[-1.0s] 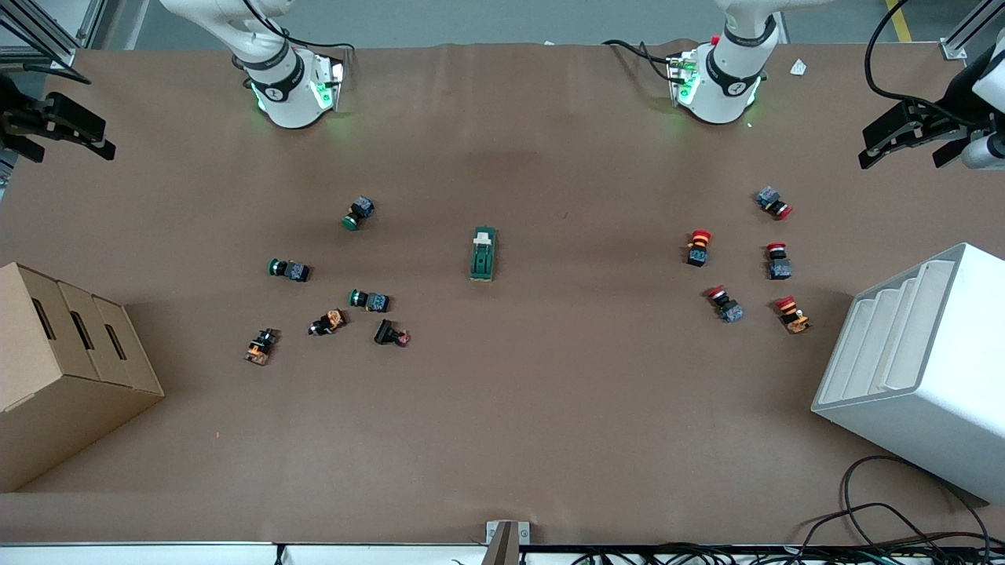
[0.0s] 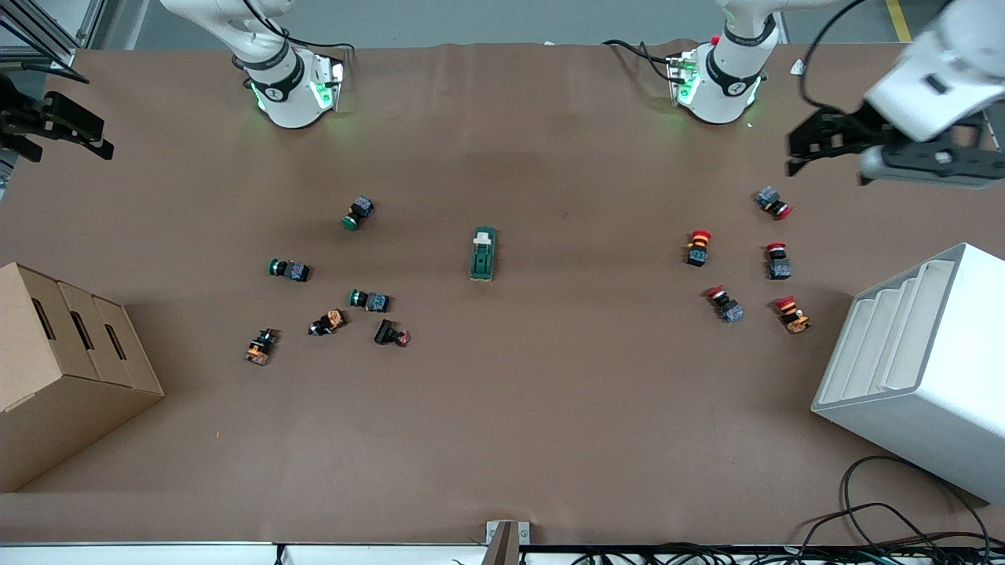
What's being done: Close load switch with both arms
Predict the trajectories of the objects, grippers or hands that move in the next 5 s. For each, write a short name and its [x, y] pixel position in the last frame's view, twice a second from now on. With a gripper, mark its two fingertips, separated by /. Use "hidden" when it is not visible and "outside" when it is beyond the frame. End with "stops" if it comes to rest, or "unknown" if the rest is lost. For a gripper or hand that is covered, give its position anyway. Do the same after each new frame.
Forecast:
robot's left gripper: [795, 170]/[862, 177] [635, 189]/[695, 199] [553, 182]/[606, 188] [506, 189]/[552, 189] [480, 195]/[520, 193] [467, 206]/[504, 207] [467, 216]/[504, 216] stops
robot's right gripper: [43, 156]/[110, 154] [50, 188]/[114, 187] [84, 234]/[142, 233] [186, 232]/[234, 247] [319, 245]/[358, 270] [390, 257]/[423, 284] [439, 245]/[468, 274] [452, 241]/[479, 268] [465, 242]/[491, 268] [477, 238]/[502, 264] [479, 238]/[502, 265]

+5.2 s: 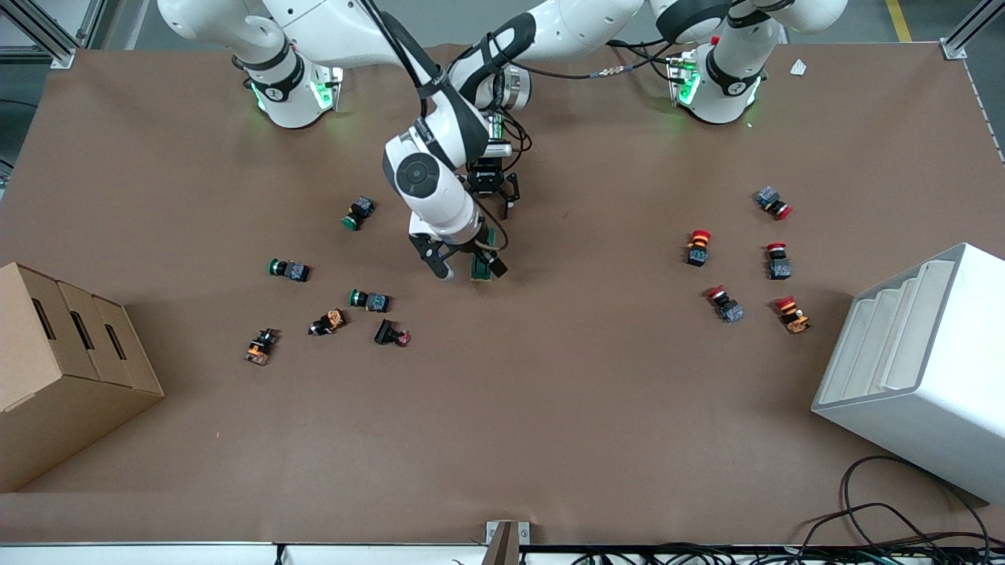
robot's left gripper: [469, 221]/[505, 220] [469, 221]/[505, 220] [469, 221]/[505, 220] [469, 221]/[505, 220] [468, 224]/[503, 219] [450, 218]/[486, 208] [458, 216]/[503, 203] [516, 221]/[570, 209] [619, 246]/[679, 232] [731, 243]/[798, 237] [817, 206]/[886, 210]
robot's right gripper: [477, 244]/[500, 272] [474, 260]/[496, 290] [477, 267]/[499, 297] [482, 274]/[504, 304] [472, 281]/[496, 311] [371, 298]/[409, 320] [240, 301]/[287, 313] [138, 291]/[193, 294] [97, 269]/[157, 268] [86, 251]/[147, 250] [77, 246]/[141, 245]

